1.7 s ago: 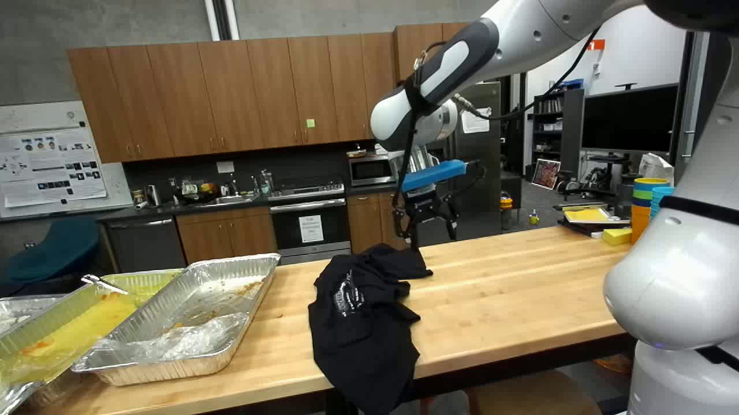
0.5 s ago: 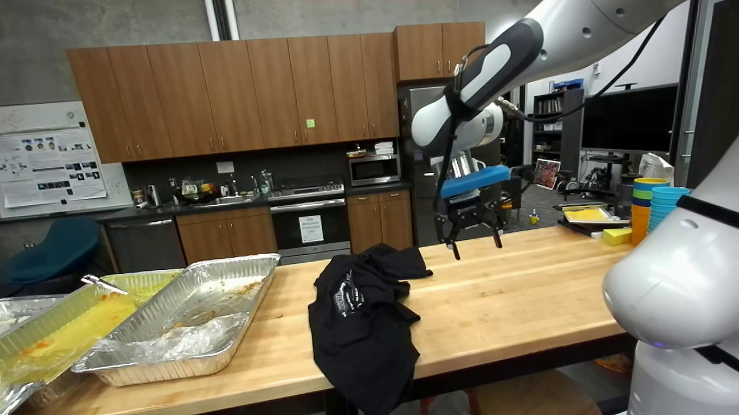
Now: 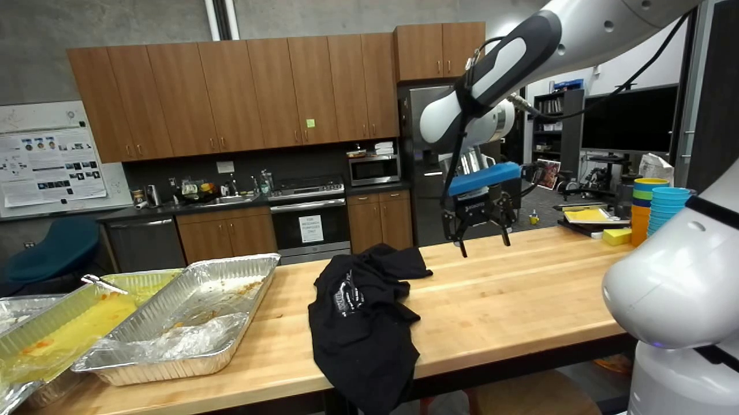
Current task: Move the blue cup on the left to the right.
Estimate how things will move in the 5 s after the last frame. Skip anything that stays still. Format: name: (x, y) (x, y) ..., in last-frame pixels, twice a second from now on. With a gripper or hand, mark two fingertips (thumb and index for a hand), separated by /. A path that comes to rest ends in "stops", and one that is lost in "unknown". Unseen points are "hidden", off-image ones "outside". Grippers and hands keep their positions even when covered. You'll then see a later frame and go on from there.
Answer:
blue plastic cup: (670, 207) (670, 207) (670, 207) (670, 207) (670, 207) (670, 207) (671, 202) (674, 189) (677, 176) (694, 156) (737, 128)
human hand on the right: outside outside outside outside outside outside (676, 201)/(651, 204) (683, 185)/(652, 190) (690, 169)/(653, 177) (703, 150)/(665, 156) (727, 131)/(700, 124)

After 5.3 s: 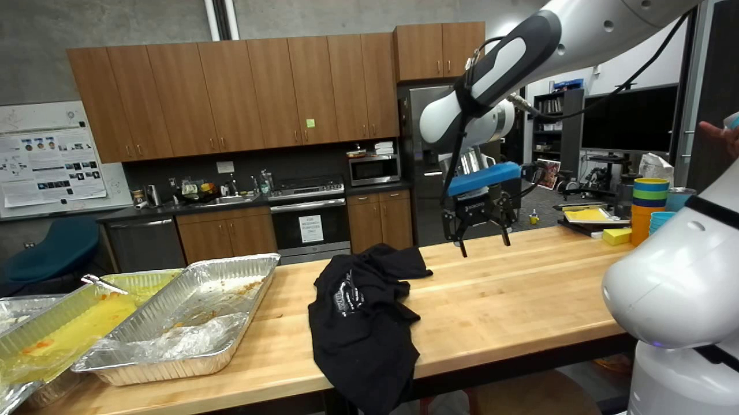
blue plastic cup: (737, 129) (738, 116) (735, 125) (733, 135) (688, 168) (547, 240) (498, 263) stops
stack of blue cups: (664, 232) (659, 235) (632, 239) (605, 244) (596, 244) stops
human hand on the left: outside (658, 216)/(641, 220) (632, 213)/(618, 220) (605, 210)/(594, 219) (673, 159)/(656, 157) (547, 228)/(530, 229) outside outside outside outside outside
human hand on the right: (727, 131)/(700, 123) (732, 117)/(713, 102) (726, 125)/(708, 110) (719, 133)/(703, 120) (722, 151)/(700, 150) (728, 170)/(712, 166) outside outside outside outside outside

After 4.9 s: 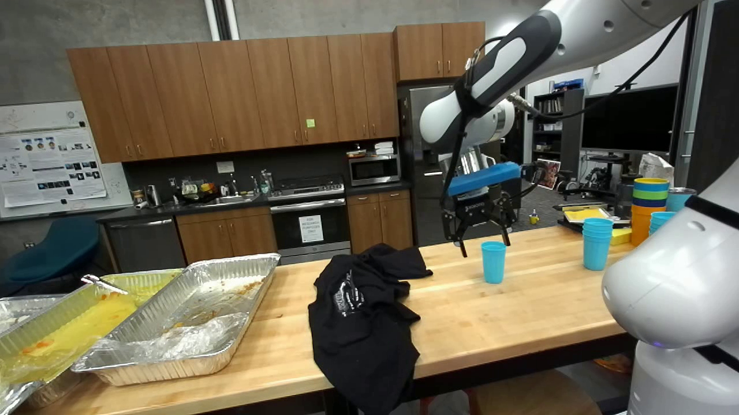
gripper: (505, 247)/(467, 258) (505, 247)/(467, 258) (504, 248)/(465, 258) (500, 237)/(461, 243) (508, 226)/(469, 229) (524, 225)/(486, 226) (526, 222)/(489, 224) (525, 222)/(488, 224) (525, 222)/(488, 224) (562, 210)/(525, 216) (601, 196)/(567, 206)

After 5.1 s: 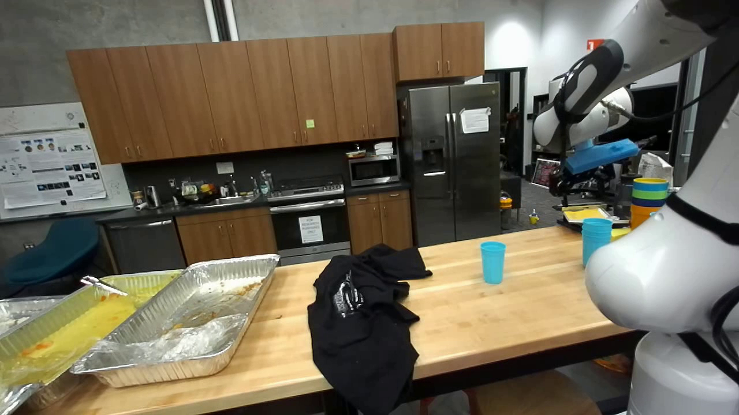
gripper: (600, 196)/(567, 206) (586, 198)/(554, 206) (548, 201)/(518, 209) (517, 207)/(488, 216) (517, 207)/(489, 216) (516, 210)/(488, 218) (508, 222)/(481, 231) (495, 226)/(469, 235) (492, 232)/(467, 240) (487, 236)/(463, 245) (486, 240)/(461, 249)

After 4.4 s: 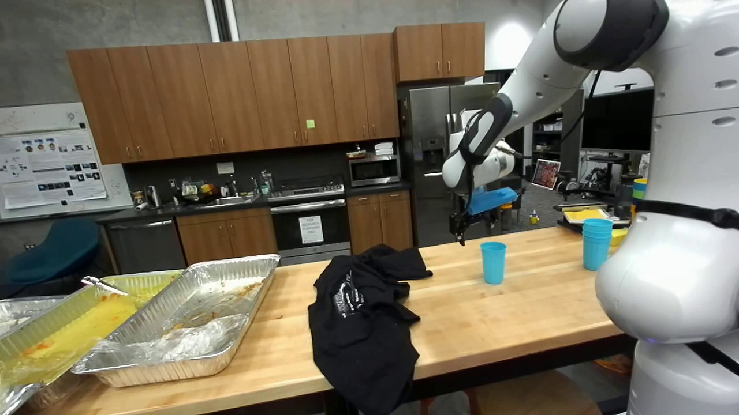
blue plastic cup: (493, 262) (493, 262) (493, 262) (493, 262) (493, 262) (493, 262) (493, 262) (494, 257) (507, 241) (529, 234) (543, 237)
gripper: (488, 236)/(464, 245) (485, 239)/(461, 249) (488, 241)/(463, 249) (492, 243)/(466, 252) (494, 245)/(469, 254) (488, 252)/(476, 256) (483, 254)/(482, 254) (484, 249)/(483, 250) (497, 234)/(495, 234) (518, 227)/(517, 227) (533, 229)/(531, 230)

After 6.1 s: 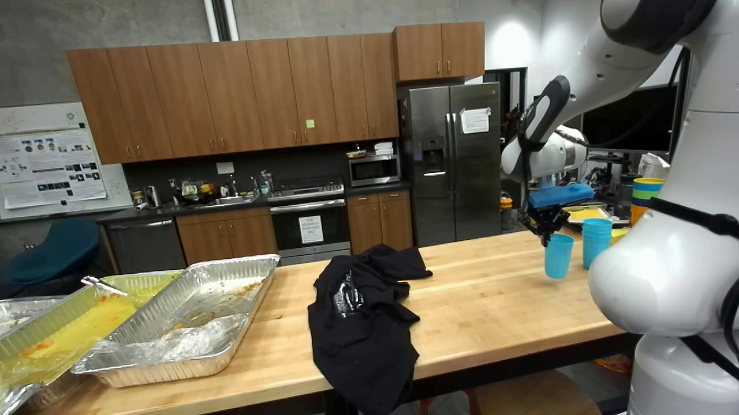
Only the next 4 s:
gripper: (547, 246)/(546, 246) (548, 251)/(546, 252) (553, 253)/(539, 255) (557, 248)/(528, 253) (559, 246)/(527, 251) (522, 225)/(492, 232) (463, 226)/(431, 233) stops

